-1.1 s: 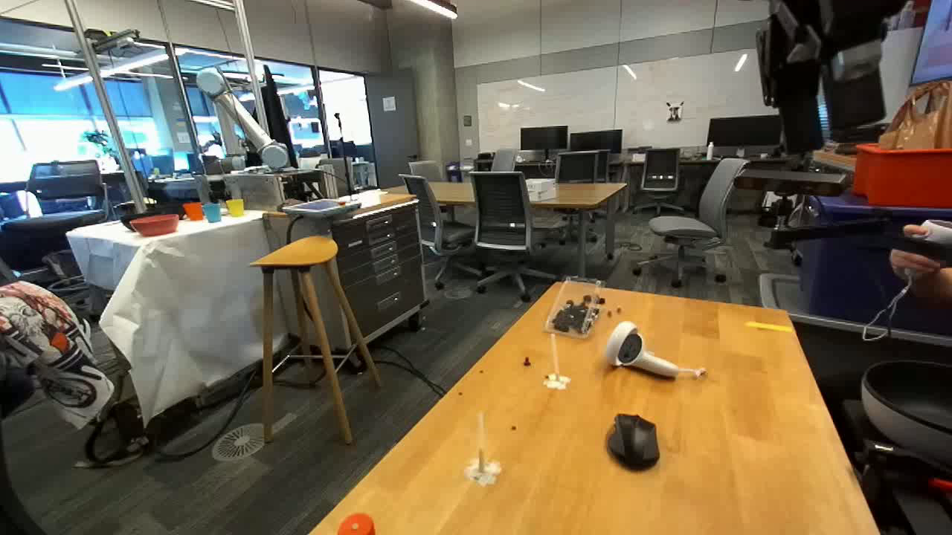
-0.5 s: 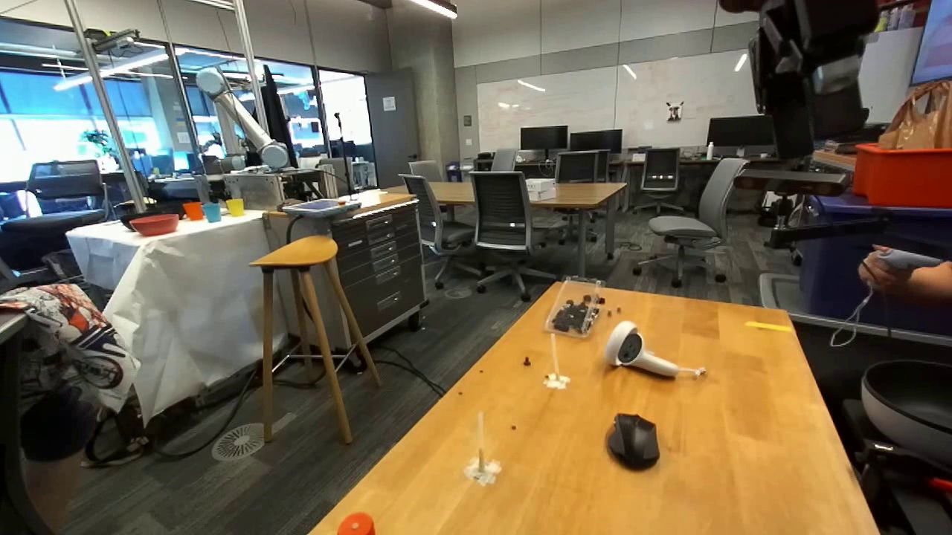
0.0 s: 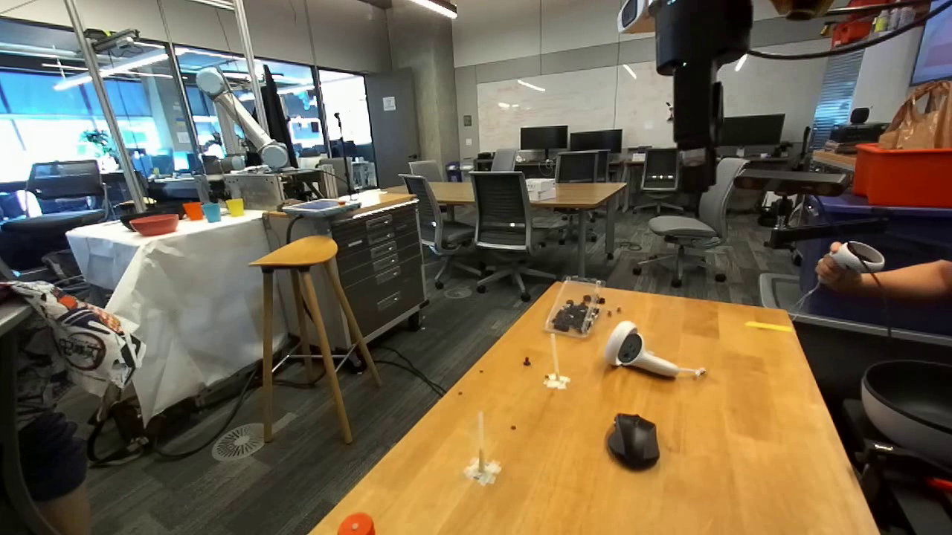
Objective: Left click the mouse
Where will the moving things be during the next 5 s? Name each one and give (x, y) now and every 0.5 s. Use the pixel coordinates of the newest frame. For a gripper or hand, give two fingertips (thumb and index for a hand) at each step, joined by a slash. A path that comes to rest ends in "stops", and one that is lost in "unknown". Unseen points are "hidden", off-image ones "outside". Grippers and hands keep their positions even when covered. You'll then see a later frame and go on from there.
human hand on the right: (836, 247)/(818, 267) (816, 270)/(803, 288) (806, 295)/(794, 311) (797, 314)/(792, 328) (796, 329)/(791, 341) (794, 342)/(789, 354) (794, 357)/(787, 367) (792, 367)/(785, 379) (790, 373)/(782, 385) (790, 370)/(783, 382) (794, 326)/(785, 337)
human hand on the left: outside outside outside outside outside outside (51, 459)/(53, 475) (57, 517)/(59, 532) outside outside outside
gripper: (704, 186)/(696, 193) (642, 210)/(630, 213) (625, 262)/(624, 262) (627, 310)/(626, 310) (631, 342)/(631, 343) (636, 358)/(636, 358) (638, 375)/(638, 375) (637, 387)/(637, 388) (631, 405)/(631, 405) (621, 411)/(621, 411) (614, 409)/(614, 410)

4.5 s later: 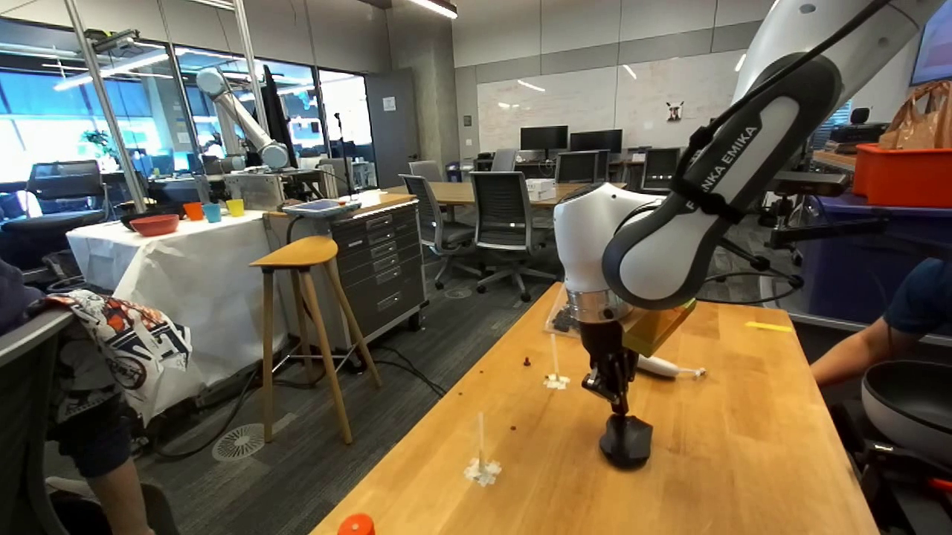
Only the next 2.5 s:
human hand on the right: (790, 373)/(782, 385) (793, 329)/(785, 340) (797, 285)/(788, 296) (800, 242)/(790, 252) (800, 215)/(791, 230) (802, 210)/(790, 224)
gripper: (621, 411)/(621, 411) (616, 410)/(616, 411) (585, 339)/(585, 339) (569, 256)/(568, 256) (613, 198)/(612, 198) (628, 157)/(619, 158)

